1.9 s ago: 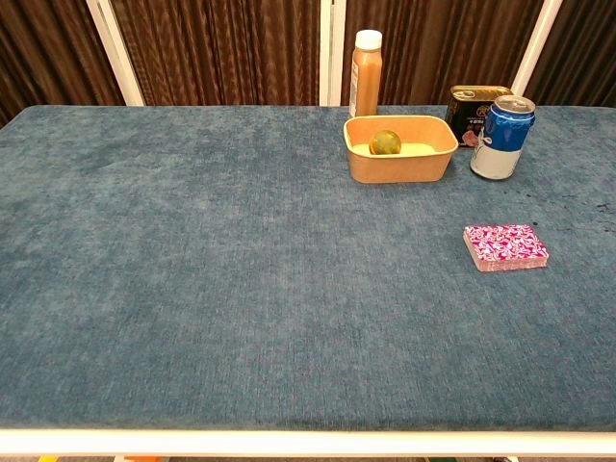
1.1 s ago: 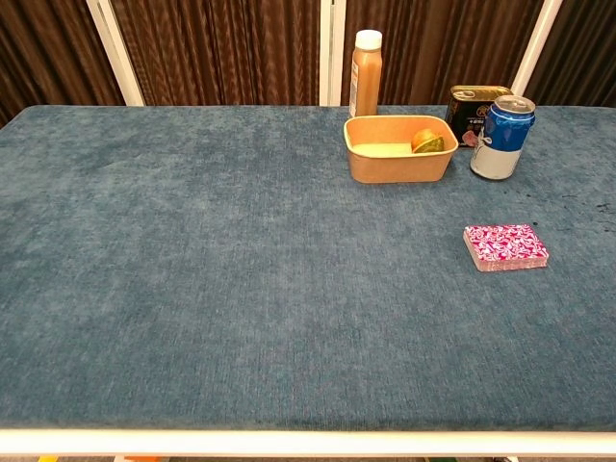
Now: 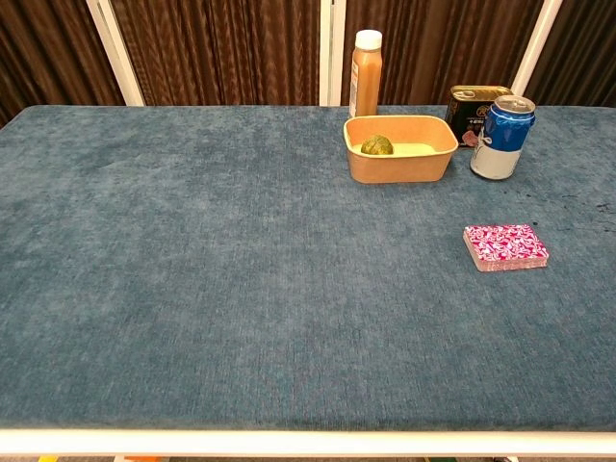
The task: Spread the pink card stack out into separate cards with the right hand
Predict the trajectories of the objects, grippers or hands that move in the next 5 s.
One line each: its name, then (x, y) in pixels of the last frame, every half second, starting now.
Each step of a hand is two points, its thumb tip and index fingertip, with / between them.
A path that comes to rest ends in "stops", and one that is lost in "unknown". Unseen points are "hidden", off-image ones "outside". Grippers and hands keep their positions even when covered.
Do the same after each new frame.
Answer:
green and orange ball: (377, 149) (392, 146) (423, 145) (419, 143) (397, 145) (383, 148) (394, 147) (410, 147) (416, 146) (405, 146) (397, 146)
packet of pink patterned cards: (505, 244) (505, 244) (505, 244) (505, 244) (505, 244) (505, 244) (505, 244) (504, 238) (498, 228) (440, 228) (381, 248)
white robot hand with black fingers: outside (595, 256)/(548, 192) (547, 262)/(504, 207) (528, 266)/(492, 218) (518, 264)/(485, 221) (516, 266)/(485, 225) (513, 265)/(484, 226) (511, 259)/(485, 220) (505, 249)/(479, 209) (448, 248)/(422, 208) (387, 269)/(363, 226)

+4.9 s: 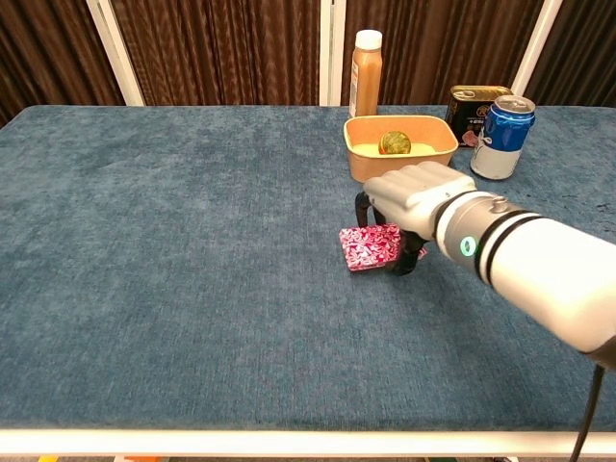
green and orange ball: (395, 146) (404, 146) (412, 146) stops
packet of pink patterned cards: (381, 246) (378, 253) (375, 259) stops
white robot hand with black fingers: (387, 268)/(364, 227) (390, 274)/(358, 222) (405, 274)/(367, 213) (475, 255)/(434, 202) (516, 264)/(474, 215) (517, 266)/(479, 217) (513, 270)/(479, 228) (513, 269)/(483, 230) (512, 269)/(483, 230) (511, 267)/(483, 228) (511, 263)/(481, 224)

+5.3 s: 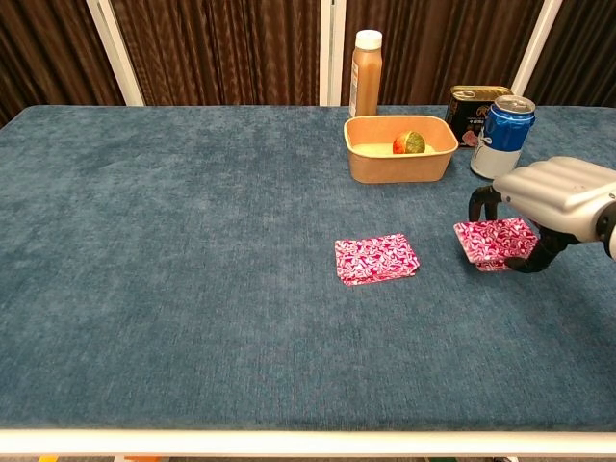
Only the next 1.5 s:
packet of pink patterned cards: (498, 240) (501, 297) (487, 311) (486, 316)
white robot hand with black fingers: (506, 262)/(474, 221) (512, 324)/(472, 276) (500, 338)/(459, 292) (510, 323)/(454, 258)

